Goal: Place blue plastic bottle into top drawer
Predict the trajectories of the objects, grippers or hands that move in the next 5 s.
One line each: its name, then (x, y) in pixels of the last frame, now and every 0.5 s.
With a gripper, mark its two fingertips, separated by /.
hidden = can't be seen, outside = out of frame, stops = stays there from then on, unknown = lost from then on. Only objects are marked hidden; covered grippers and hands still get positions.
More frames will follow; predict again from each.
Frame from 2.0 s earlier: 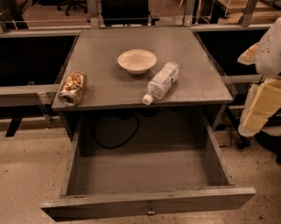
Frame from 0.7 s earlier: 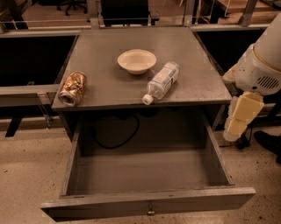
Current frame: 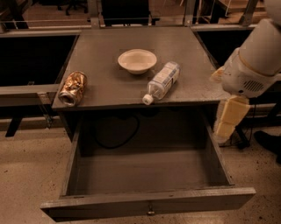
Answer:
robot gripper: (211, 79)/(218, 140) (200, 82)/(210, 147) (194, 82)/(209, 150) (173, 74)/(194, 139) (153, 67)/(179, 129) (152, 67)/(179, 127) (147, 69)/(176, 120) (145, 65)/(176, 114) (138, 60)/(173, 106) (134, 62)/(171, 103) (133, 68)/(170, 104)

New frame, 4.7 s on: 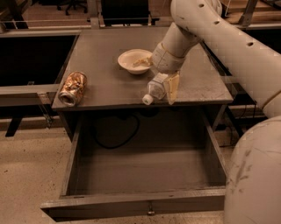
clear plastic bottle with blue label: (162, 83) (162, 83) (162, 83) (163, 83) (165, 84) (165, 84) (159, 78) (150, 68) (148, 66) (152, 69) (163, 74)
robot gripper: (133, 65)/(171, 104) (133, 70)/(169, 104) (140, 78)/(169, 103) (146, 85)/(169, 103) (148, 86)/(169, 103) (148, 86)/(168, 103) (143, 79)/(162, 98) (134, 68)/(153, 89) (131, 65)/(149, 88) (135, 67)/(149, 91) (144, 70)/(153, 95)

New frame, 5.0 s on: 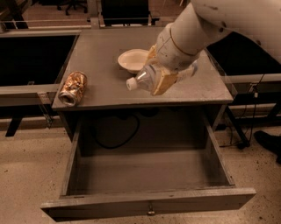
clear plastic bottle with blue label: (163, 74) (170, 85) (177, 95) (181, 104) (180, 108) (180, 113) (178, 115) (176, 118) (177, 126) (177, 132) (178, 132)
robot gripper: (144, 70)/(153, 95) (153, 78)/(157, 101) (161, 85)/(160, 108) (167, 91)/(163, 114) (166, 96)/(162, 118) (165, 101)/(162, 123) (163, 104)/(160, 126) (161, 108)/(159, 130) (162, 115)/(159, 137) (163, 121)/(160, 143) (163, 121)/(161, 144)

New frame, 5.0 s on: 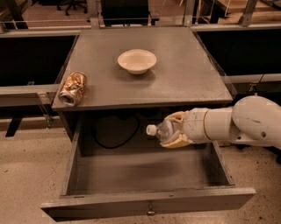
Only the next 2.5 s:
clear plastic bottle with blue label: (178, 132) (174, 136) (170, 140) (168, 143) (169, 142) (171, 140)
robot gripper: (163, 121)/(161, 144) (161, 126)/(158, 149) (158, 130)/(155, 153) (156, 133)/(153, 155) (158, 130)/(153, 153) (160, 128)/(154, 151)

